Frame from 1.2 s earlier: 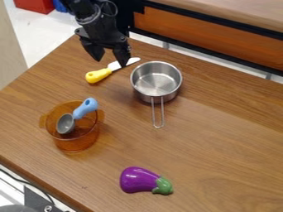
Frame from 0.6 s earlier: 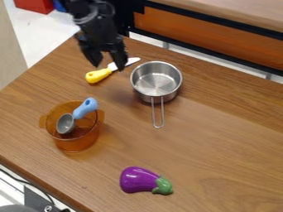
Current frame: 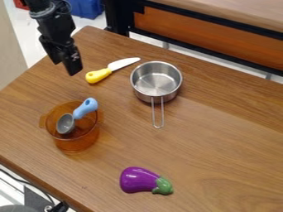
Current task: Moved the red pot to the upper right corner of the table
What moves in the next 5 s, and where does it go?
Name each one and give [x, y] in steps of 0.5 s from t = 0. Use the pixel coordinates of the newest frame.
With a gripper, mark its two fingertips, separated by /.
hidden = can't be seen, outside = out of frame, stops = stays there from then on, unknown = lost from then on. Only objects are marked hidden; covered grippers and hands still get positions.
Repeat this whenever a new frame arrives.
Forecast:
translucent orange-red pot: [73, 126] [73, 126] [73, 126] [73, 126] [73, 126] [73, 123] [73, 118] [79, 107] [104, 91] [168, 83] [232, 100]
grey scoop with blue handle: [77, 116] [77, 116] [77, 116] [77, 116] [77, 116] [75, 116] [74, 115] [80, 104] [104, 85] [164, 76] [228, 96]
black robot gripper: [57, 64]/[73, 74] [61, 82]/[68, 94] [65, 92]/[70, 106] [66, 96]/[70, 108] [68, 103]/[71, 110] [68, 105]/[70, 110] [68, 103]/[70, 106] [71, 94]/[73, 97] [90, 80]/[92, 82] [142, 76]/[146, 77] [200, 96]/[205, 97]

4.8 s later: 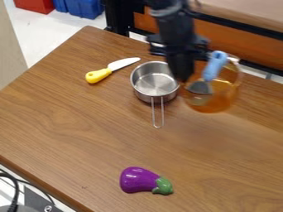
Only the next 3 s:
translucent orange-red pot: [211, 84] [253, 121] [251, 134] [241, 128] [239, 127] stops
grey scoop with blue handle: [207, 79] [250, 118] [248, 131] [238, 126] stops
black robot gripper: [180, 81]/[184, 81] [221, 116]/[227, 118] [219, 128]/[226, 130] [210, 122]/[217, 125] [192, 112]/[204, 116] [170, 101]/[189, 106] [149, 90]/[174, 96]

